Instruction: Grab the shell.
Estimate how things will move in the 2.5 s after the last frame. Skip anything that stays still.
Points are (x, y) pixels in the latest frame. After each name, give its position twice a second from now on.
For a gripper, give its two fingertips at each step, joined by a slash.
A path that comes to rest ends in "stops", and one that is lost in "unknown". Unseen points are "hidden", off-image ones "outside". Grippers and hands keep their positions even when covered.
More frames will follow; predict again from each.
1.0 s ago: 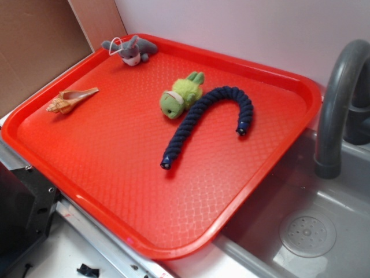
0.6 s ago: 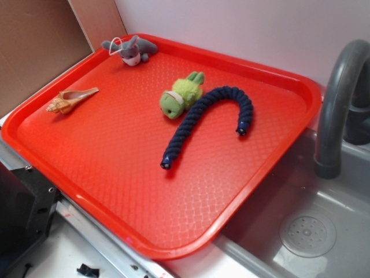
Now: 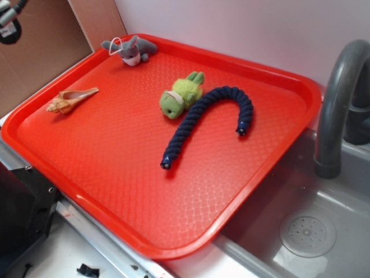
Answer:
orange spiral seashell: (69, 101) (69, 101) (69, 101) (70, 101) (74, 103) (64, 80)
robot's right gripper: outside/(14, 33) (13, 43)/(35, 57) (39, 71)/(62, 84) (55, 98)/(76, 115) (60, 107)/(74, 119) (50, 76)/(67, 87)

